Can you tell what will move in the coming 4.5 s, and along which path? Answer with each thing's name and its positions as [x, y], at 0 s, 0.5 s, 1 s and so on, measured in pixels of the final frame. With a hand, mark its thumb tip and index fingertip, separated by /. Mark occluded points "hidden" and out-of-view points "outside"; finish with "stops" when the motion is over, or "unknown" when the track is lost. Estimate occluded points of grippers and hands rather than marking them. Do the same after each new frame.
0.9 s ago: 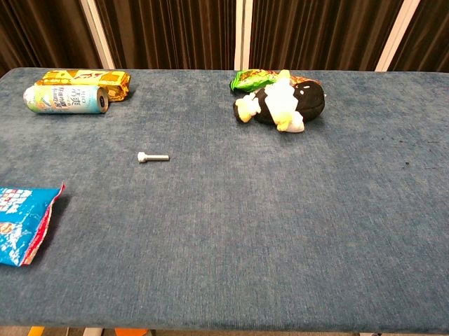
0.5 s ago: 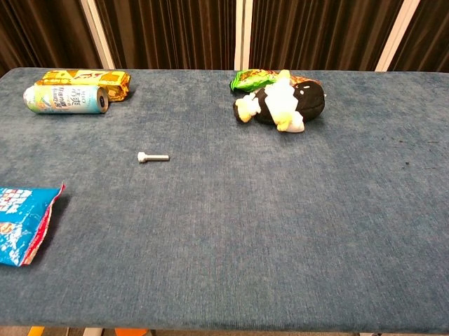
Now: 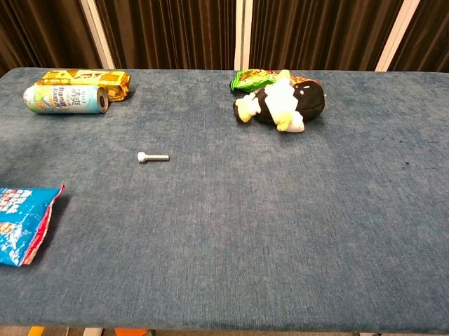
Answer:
silver bolt: [152, 158] [152, 158] [152, 158] [152, 158] [153, 157] [154, 158] [154, 157] [161, 151] stops
left robot hand: outside [93, 102]/[114, 86] [149, 146]/[159, 139] [154, 158]/[156, 147] [161, 165]/[162, 155] [166, 165]/[168, 159] [166, 162]/[167, 156] [165, 146]/[167, 141] [164, 141]/[170, 134] [118, 109]/[137, 83]

